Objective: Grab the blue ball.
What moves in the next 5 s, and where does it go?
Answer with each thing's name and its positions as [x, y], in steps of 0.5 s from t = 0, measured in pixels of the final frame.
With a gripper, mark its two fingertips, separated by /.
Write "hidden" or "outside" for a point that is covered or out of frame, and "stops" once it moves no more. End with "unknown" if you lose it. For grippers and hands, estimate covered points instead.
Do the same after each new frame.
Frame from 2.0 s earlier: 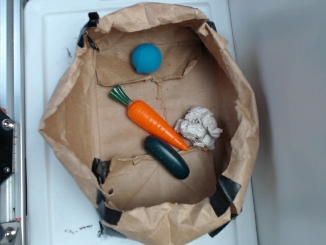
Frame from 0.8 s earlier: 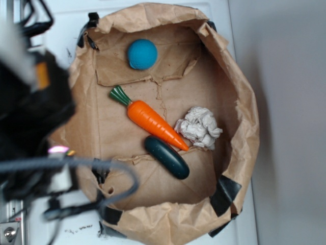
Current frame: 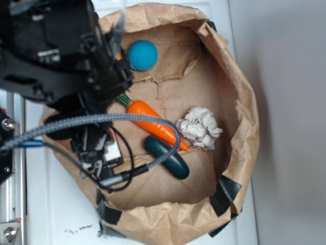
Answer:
black robot gripper: [118, 67]/[109, 134] [141, 63]/[138, 125] [153, 46]/[181, 98] [151, 35]/[177, 81] [150, 33]/[176, 77] [146, 34]/[172, 78] [143, 36]/[168, 79] [143, 37]/[166, 77] [145, 43]/[160, 74] [140, 49]/[155, 79] [135, 54]/[155, 87]

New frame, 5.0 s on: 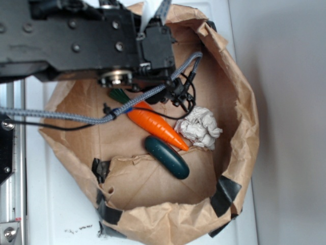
blue ball: hidden hidden hidden hidden hidden hidden hidden [145, 42] [152, 40] [150, 43] [148, 46]
black robot gripper: [135, 54]/[155, 87] [139, 40]/[165, 83] [148, 37]/[173, 79] [158, 43]/[181, 84] [147, 52]/[171, 95] [129, 52]/[154, 98] [127, 43]/[158, 82] [134, 33]/[165, 62] [140, 31]/[165, 52] [138, 33]/[162, 55] [136, 36]/[160, 58]

